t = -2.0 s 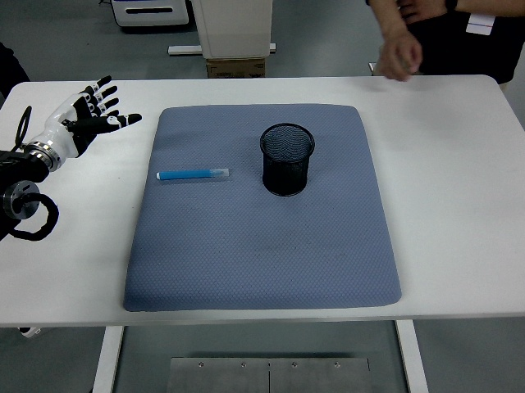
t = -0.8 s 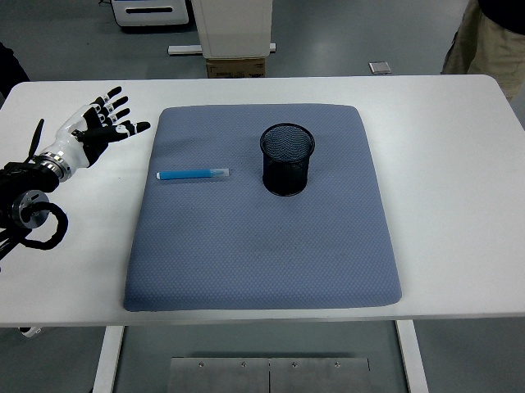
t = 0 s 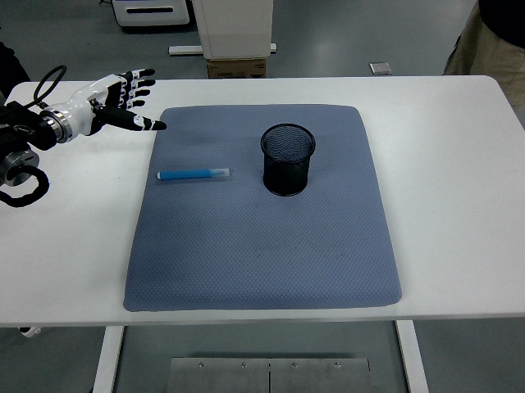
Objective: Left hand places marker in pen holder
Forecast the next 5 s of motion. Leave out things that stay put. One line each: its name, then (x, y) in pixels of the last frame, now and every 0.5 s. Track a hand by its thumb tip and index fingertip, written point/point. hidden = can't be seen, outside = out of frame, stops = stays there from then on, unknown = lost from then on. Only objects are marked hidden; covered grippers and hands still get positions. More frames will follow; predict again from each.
black and white robot hand: (165, 126)/(153, 71) (166, 118)/(169, 54) (177, 176)/(205, 122) (171, 190)/(213, 143) (171, 193)/(216, 147) (167, 191)/(212, 147) (176, 201)/(218, 160) (182, 200)/(219, 169) (191, 196)/(220, 175) (195, 192)/(217, 180) (198, 192)/(216, 183)

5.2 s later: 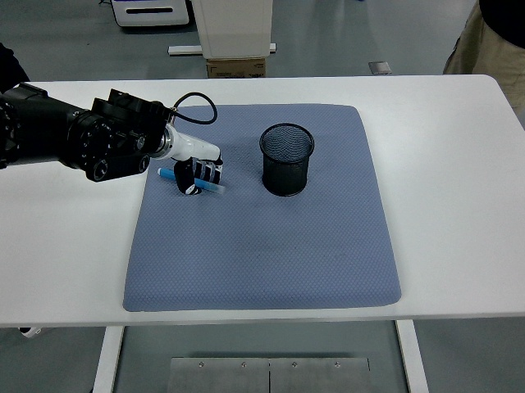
blue marker: (191, 181) (191, 181) (190, 182) (189, 175) (189, 184) (191, 183) (195, 177) (203, 163) (211, 140) (231, 120) (277, 116)
black and white robot hand: (199, 192)/(217, 183) (198, 192)/(215, 184) (197, 191)/(212, 185) (199, 186)/(208, 188) (197, 191)/(215, 186) (197, 191)/(213, 188) (201, 185)/(216, 182) (209, 170)/(224, 166) (218, 148)/(233, 143) (238, 128)/(254, 121) (283, 122)/(301, 115)

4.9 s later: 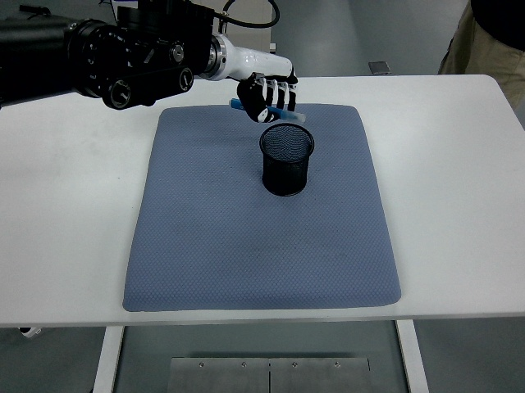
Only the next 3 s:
blue marker: (267, 111) (305, 129) (307, 143) (288, 154) stops
black and white robot hand: (274, 119)/(291, 111) (310, 133)/(329, 124) (318, 143)/(339, 127) (307, 136)/(334, 90) (272, 110)/(287, 41) (213, 71)/(196, 11) (149, 70)/(116, 25)

